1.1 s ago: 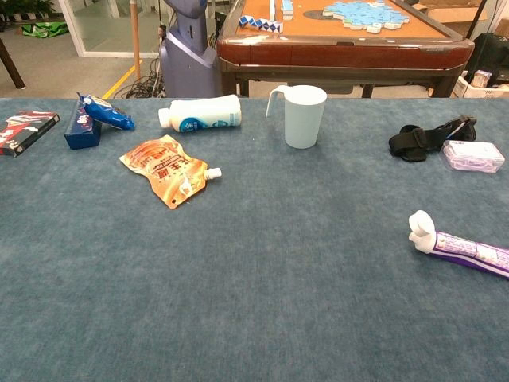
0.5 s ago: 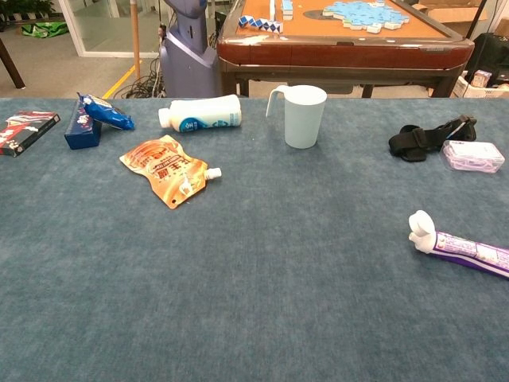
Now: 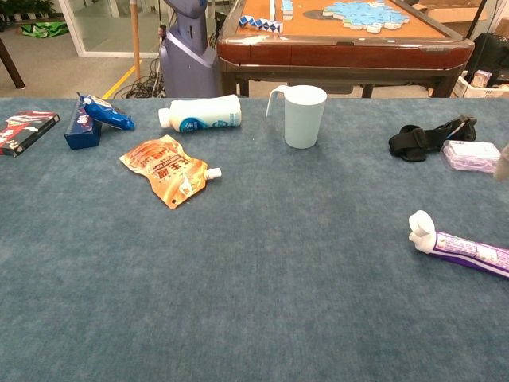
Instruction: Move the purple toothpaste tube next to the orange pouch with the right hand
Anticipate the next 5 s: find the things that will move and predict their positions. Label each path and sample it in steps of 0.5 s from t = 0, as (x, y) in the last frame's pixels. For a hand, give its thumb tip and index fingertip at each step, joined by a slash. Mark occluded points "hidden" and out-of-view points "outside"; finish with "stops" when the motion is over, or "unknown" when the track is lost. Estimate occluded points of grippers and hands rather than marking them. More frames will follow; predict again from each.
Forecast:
purple toothpaste tube: (474, 254) (474, 254) (474, 254) (469, 250) (451, 241) (401, 203) (341, 163) (301, 171) (294, 174) (286, 165) (271, 157)
left robot hand: outside outside outside outside outside (14, 166)/(35, 113) (82, 168)/(144, 126) (152, 175)/(217, 146) (170, 183)/(229, 156) (158, 182)/(216, 154) (155, 176)/(201, 160)
right robot hand: (507, 219)/(498, 178) (481, 258)/(464, 218) (465, 267)/(454, 234) (452, 258)/(449, 234) (430, 244)/(427, 223) (383, 207)/(375, 187) (324, 171)/(309, 153) (286, 182)/(272, 164) (279, 183)/(266, 165) (274, 173)/(264, 154) (259, 163)/(250, 142)

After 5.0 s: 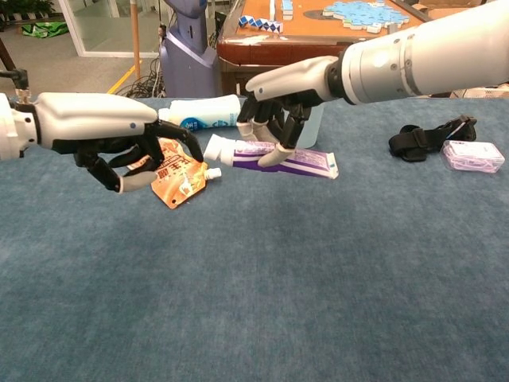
purple toothpaste tube: (271, 157) (271, 161) (218, 169) (174, 169) (154, 168) (146, 165) (146, 162) (166, 179) (189, 207) (177, 226) (177, 227)
left robot hand: (155, 176)/(201, 160) (107, 116)/(136, 75) (92, 3)/(138, 40) (126, 14)/(165, 41) (149, 26)/(182, 51) (157, 27)/(188, 52) (157, 17)/(188, 44) (141, 13)/(173, 38) (116, 5)/(151, 31) (104, 24)/(133, 31) (81, 96)/(82, 29)
right robot hand: (259, 163)/(250, 142) (259, 165)/(254, 142) (206, 172)/(208, 147) (161, 171)/(168, 146) (140, 170)/(149, 146) (130, 166)/(141, 143) (129, 161)/(142, 140) (153, 179)/(159, 156) (186, 205)/(176, 169) (223, 189)/(192, 124) (342, 125)/(312, 64)

